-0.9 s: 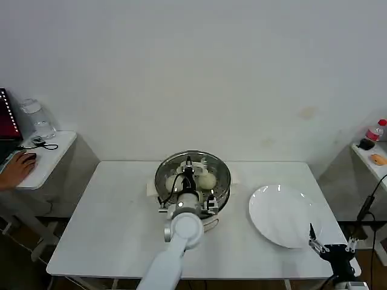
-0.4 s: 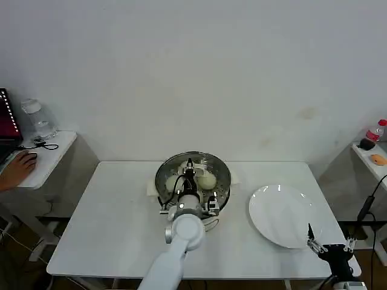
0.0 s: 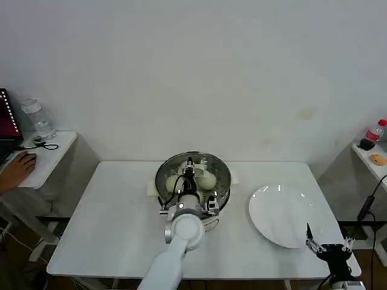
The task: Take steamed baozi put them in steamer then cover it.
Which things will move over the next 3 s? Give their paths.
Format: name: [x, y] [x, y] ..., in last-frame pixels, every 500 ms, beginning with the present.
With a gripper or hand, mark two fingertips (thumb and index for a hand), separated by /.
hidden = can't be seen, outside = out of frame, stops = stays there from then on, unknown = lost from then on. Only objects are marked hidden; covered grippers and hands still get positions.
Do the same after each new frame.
human hand: [11, 159]/[27, 151] [11, 159]/[28, 151] [11, 159]/[28, 151] [12, 160]/[28, 151] [12, 160]/[28, 152] [10, 159]/[25, 151] [1, 155]/[9, 150]
robot's left gripper: [194, 153]/[195, 169] [194, 153]/[196, 169] [194, 157]/[196, 173] [175, 158]/[185, 174] [113, 190]/[139, 197] [91, 222]/[118, 222] [91, 233]/[117, 231]
robot's right gripper: [310, 220]/[336, 219] [310, 221]/[336, 219] [310, 221]/[336, 219] [309, 222]/[334, 220] [298, 229]/[322, 225] [284, 236]/[307, 232] [276, 242]/[298, 237]

